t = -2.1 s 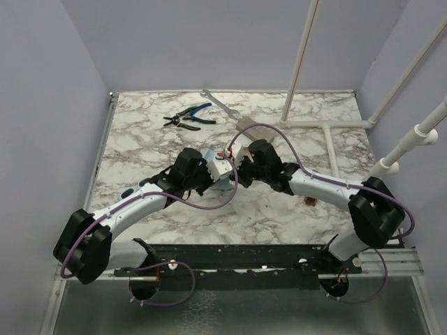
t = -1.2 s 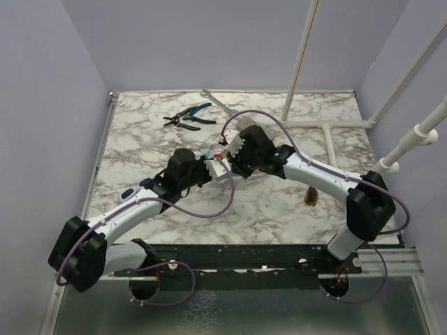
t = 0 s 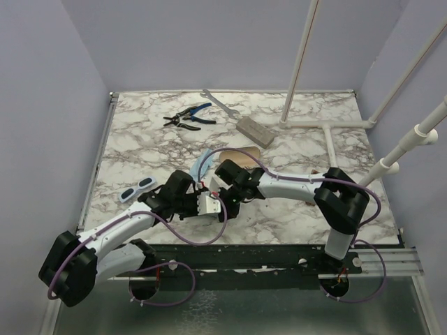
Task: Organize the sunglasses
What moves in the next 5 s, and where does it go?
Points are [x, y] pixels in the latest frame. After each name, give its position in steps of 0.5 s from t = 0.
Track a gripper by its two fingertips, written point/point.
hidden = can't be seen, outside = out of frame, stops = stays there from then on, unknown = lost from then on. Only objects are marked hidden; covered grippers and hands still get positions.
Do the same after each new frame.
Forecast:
light blue cleaning cloth: [212, 211] [215, 192] [219, 169] [213, 197] [210, 210] [209, 207] [209, 206] [208, 207] [207, 205] [207, 203] [207, 201]
robot's left gripper: [199, 209]/[199, 209] [201, 186]/[201, 186] [206, 165]/[206, 165] [199, 200]/[199, 201] [195, 214]/[195, 214] [193, 210]/[193, 211] [192, 208]/[192, 208] [193, 212]/[193, 213] [193, 207]/[193, 207] [192, 201]/[193, 205] [189, 198]/[191, 205]
robot's right gripper: [220, 221]/[220, 221] [223, 187]/[223, 187] [224, 167]/[224, 167] [221, 212]/[221, 212] [221, 220]/[221, 220] [217, 208]/[217, 208] [218, 205]/[218, 205] [220, 217]/[220, 217] [219, 212]/[219, 212] [217, 210]/[217, 209] [216, 206]/[218, 204]

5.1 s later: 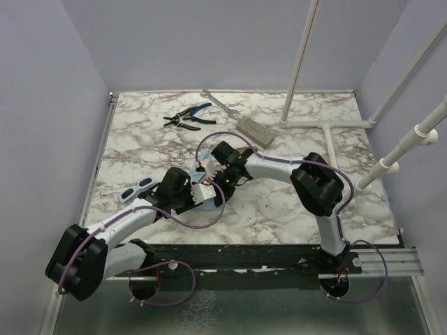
light blue cleaning cloth: [207, 200] [204, 197] [204, 195] [204, 195] [205, 195] [206, 196] [207, 196] [208, 196] [212, 195] [213, 185] [223, 167]
robot's left gripper: [188, 197]/[190, 204] [186, 188]/[190, 199] [189, 193]/[191, 200] [189, 191]/[191, 197] [188, 188]/[190, 199] [190, 199]/[189, 210] [190, 204]/[190, 205] [190, 205]/[190, 205] [192, 199]/[192, 199] [195, 189]/[195, 189] [201, 174]/[201, 174]
robot's right gripper: [217, 205]/[218, 203] [217, 202]/[218, 200] [218, 200]/[219, 198] [219, 199]/[220, 197] [219, 197]/[221, 194] [226, 199]/[229, 190] [220, 203]/[221, 194] [217, 204]/[218, 199] [220, 202]/[220, 202] [225, 190]/[225, 190] [231, 172]/[231, 172]

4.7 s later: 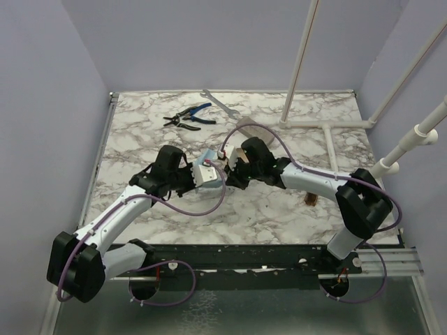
light blue cleaning cloth: [214, 179] [229, 158] [237, 156] [244, 157] [245, 162] [245, 167] stops
robot's left gripper: [197, 184]/[197, 184] [208, 162]/[208, 162] [222, 150]/[222, 150] [227, 156]/[227, 156] [228, 163]/[228, 163] [228, 168]/[228, 169] [229, 159]/[229, 159] [232, 151]/[232, 151] [229, 156]/[229, 156] [226, 164]/[226, 164] [226, 165]/[226, 165]
robot's right gripper: [227, 183]/[227, 183] [237, 158]/[238, 158] [252, 147]/[252, 147] [256, 158]/[256, 157] [257, 165]/[257, 165] [256, 169]/[256, 169] [255, 171]/[255, 171] [255, 172]/[255, 172] [253, 175]/[253, 174] [251, 176]/[252, 175] [253, 173]/[256, 169]

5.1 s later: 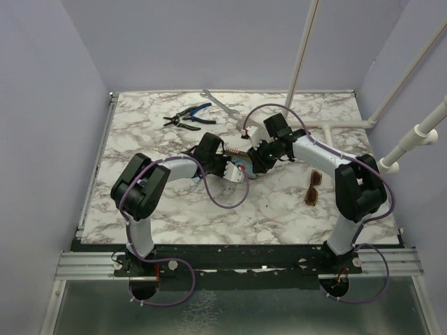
light blue cleaning cloth: [244, 167] [244, 165] [244, 162] [243, 157] [241, 158] [243, 156] stops
striped glasses case with tan lining: [242, 162] [242, 161] [241, 157] [238, 153] stops
white-framed sunglasses: hidden hidden hidden hidden [137, 189] [137, 189] [137, 189] [137, 189] [136, 189] [137, 187] [162, 156]
robot's left gripper: [226, 165]/[226, 165] [226, 164]/[226, 167] [227, 162]/[226, 169] [226, 158]/[225, 166] [211, 140]/[215, 163] [139, 158]/[153, 174] [126, 177]/[138, 192] [133, 172]/[145, 188] [140, 176]/[148, 188] [145, 179]/[150, 186] [162, 139]/[170, 146]
robot's right gripper: [254, 172]/[257, 167] [254, 168]/[257, 164] [252, 164]/[256, 160] [250, 162]/[254, 159] [246, 154]/[254, 143] [238, 137]/[251, 121] [234, 124]/[247, 107] [236, 132]/[248, 116] [236, 130]/[249, 115] [237, 132]/[249, 117] [239, 126]/[255, 113]

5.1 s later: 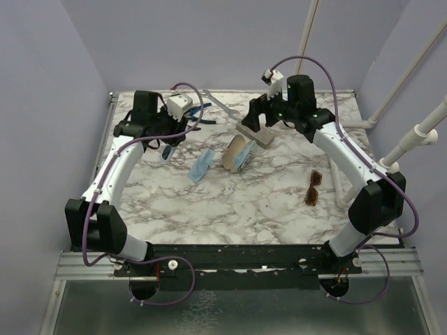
white-framed sunglasses: [170, 146] [217, 145] [241, 149] [242, 152] stops
robot's left gripper: [176, 131]/[184, 137] [221, 131]/[230, 137] [245, 138]/[253, 142] [243, 140]/[252, 143] [240, 144]/[249, 146] [241, 146]/[250, 147] [240, 145]/[248, 145] [238, 145]/[247, 144] [237, 146]/[246, 146] [236, 146]/[246, 146] [232, 146]/[247, 146]
robot's right gripper: [243, 122]/[260, 111] [267, 122]/[282, 123] [261, 131]/[273, 133] [261, 135]/[272, 137] [259, 140]/[267, 143] [251, 151]/[256, 154] [251, 156]/[254, 158] [250, 159]/[251, 160] [248, 162]/[249, 163] stops

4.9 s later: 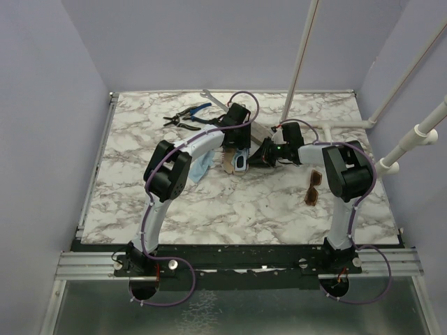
striped glasses case with tan lining: [236, 156] [237, 156] [239, 156] [242, 155] [244, 155] [246, 155] [246, 155] [247, 155] [246, 156] [245, 159] [243, 161]
robot's left gripper: [233, 146]/[247, 146] [233, 145]/[248, 146] [233, 137]/[247, 139] [208, 142]/[214, 144] [229, 151]/[232, 153] [236, 148]/[239, 150] [236, 150]/[239, 152] [237, 150]/[240, 152] [246, 157]/[253, 163] [241, 156]/[249, 162] [237, 156]/[247, 162]

